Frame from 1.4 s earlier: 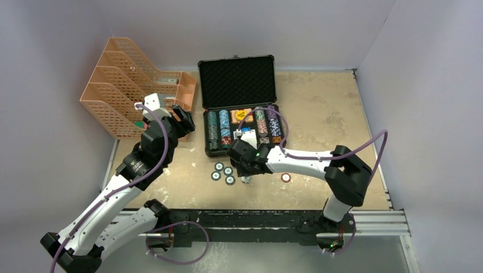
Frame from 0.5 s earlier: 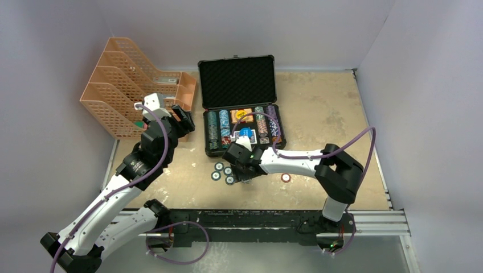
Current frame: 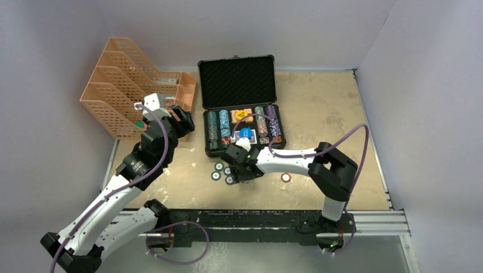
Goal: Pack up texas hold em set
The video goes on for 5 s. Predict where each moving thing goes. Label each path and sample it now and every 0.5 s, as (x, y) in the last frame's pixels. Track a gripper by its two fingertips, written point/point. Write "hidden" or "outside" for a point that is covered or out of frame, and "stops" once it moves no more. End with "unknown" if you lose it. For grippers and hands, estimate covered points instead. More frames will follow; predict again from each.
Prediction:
robot's left gripper: (172, 117)/(189, 112) (172, 117)/(189, 112) (173, 117)/(189, 112) (191, 130)/(206, 126) (230, 140)/(242, 140) (240, 126)/(250, 128) (247, 122)/(248, 122) (253, 122)/(255, 122) (268, 140)/(269, 141) (263, 142)/(264, 143) (261, 138)/(265, 142)
robot's right gripper: (238, 179)/(253, 175) (241, 179)/(250, 177) (243, 178)/(251, 176) (246, 157)/(255, 157) (252, 126)/(259, 130) (247, 121)/(253, 126) (242, 120)/(247, 125) (272, 102)/(283, 112) (298, 120)/(307, 132) (298, 121)/(306, 132) (296, 124)/(305, 135)

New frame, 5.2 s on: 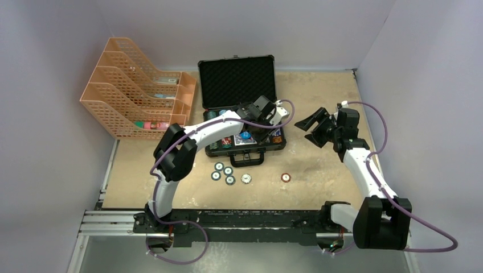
robot's left gripper: (260, 137)/(264, 142) (249, 115)/(257, 120) (208, 109)/(223, 110) (192, 115)/(208, 114) (189, 115)/(205, 114) (189, 116)/(205, 115) (190, 116)/(206, 115) (214, 123)/(229, 125) (245, 129)/(257, 132) (256, 125)/(259, 125) (257, 128)/(258, 129)
robot's right gripper: (296, 124)/(305, 135) (289, 129)/(301, 136) (249, 161)/(266, 159) (241, 176)/(256, 171) (240, 180)/(254, 175) (243, 179)/(251, 176) (241, 170)/(250, 169) (258, 139)/(265, 141) (257, 124)/(263, 128) (255, 121)/(260, 126) (262, 114)/(273, 122)

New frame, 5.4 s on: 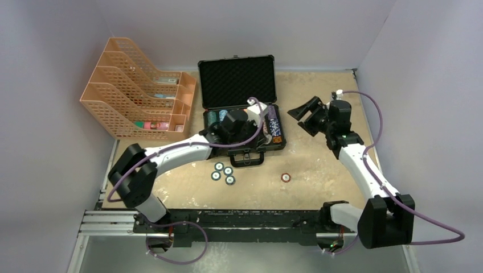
robot's left gripper: (266, 140)/(267, 140) (265, 143)/(266, 144) (263, 141)/(263, 142) (264, 140)/(265, 141) (262, 135)/(264, 141) (264, 134)/(266, 136) (254, 131)/(257, 134) (206, 101)/(218, 104) (175, 111)/(190, 110) stops
robot's right gripper: (288, 112)/(297, 122) (293, 123)/(300, 133) (294, 124)/(301, 133) (296, 125)/(305, 134) (297, 127)/(306, 136) (297, 127)/(306, 136) (297, 130)/(307, 137) (271, 141)/(284, 142) (228, 160)/(245, 157) (222, 182)/(237, 175) (227, 181)/(236, 177)

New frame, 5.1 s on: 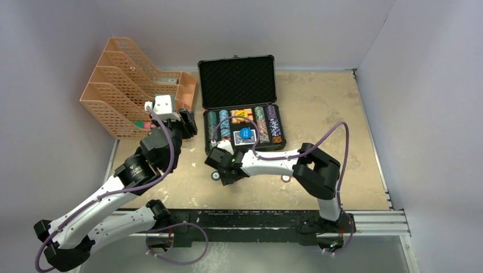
robot's left gripper: (177, 112)/(192, 111) (177, 114)/(195, 112) (212, 127)/(228, 128) (235, 121)/(246, 124) (239, 119)/(240, 119) (223, 118)/(225, 119) (224, 144)/(225, 145) (218, 149)/(219, 151) (211, 147)/(212, 148) (209, 143)/(212, 150) (212, 133)/(217, 138)
robot's right gripper: (227, 180)/(234, 177) (225, 168)/(233, 165) (242, 117)/(248, 120) (237, 117)/(242, 121) (236, 115)/(242, 119) (249, 102)/(263, 108) (266, 119)/(280, 126) (270, 123)/(284, 131) (271, 123)/(284, 131) (271, 124)/(285, 132) (271, 130)/(286, 136)

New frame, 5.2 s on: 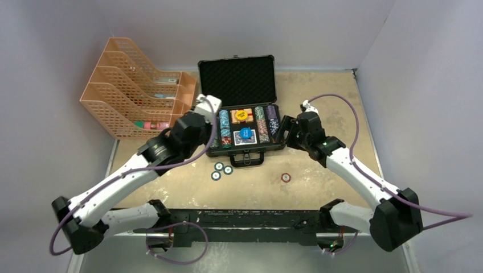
robot's left gripper: (202, 122)/(211, 126) (183, 116)/(195, 116) (177, 117)/(190, 117) (176, 117)/(191, 117) (166, 121)/(192, 118) (221, 134)/(239, 139) (240, 144)/(251, 145) (248, 140)/(253, 141) (253, 138)/(254, 138) (266, 136)/(267, 136) (277, 144)/(277, 145)
robot's right gripper: (274, 136)/(290, 141) (277, 160)/(295, 164) (279, 173)/(295, 176) (281, 177)/(293, 179) (280, 175)/(288, 177) (266, 155)/(274, 158) (257, 140)/(262, 143) (252, 138)/(257, 141) (252, 134)/(259, 139) (283, 114)/(294, 124) (299, 133)/(307, 145)

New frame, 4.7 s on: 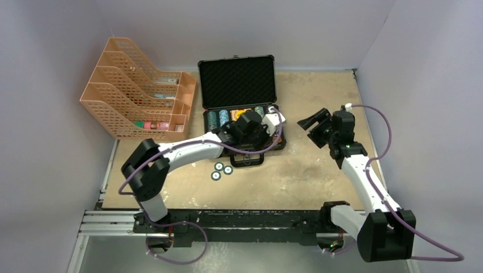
robot's left gripper: (272, 143)/(273, 144) (277, 145)/(277, 146) (275, 136)/(275, 137) (272, 136)/(274, 139) (265, 124)/(271, 131) (198, 110)/(212, 112) (168, 113)/(183, 112) (146, 120)/(162, 114) (140, 123)/(156, 116) stops
robot's right gripper: (298, 123)/(307, 134) (297, 136)/(305, 147) (295, 135)/(303, 146) (295, 136)/(303, 146) (294, 139)/(303, 146) (267, 142)/(279, 144) (217, 163)/(232, 159) (209, 175)/(223, 169) (212, 176)/(221, 172) stops

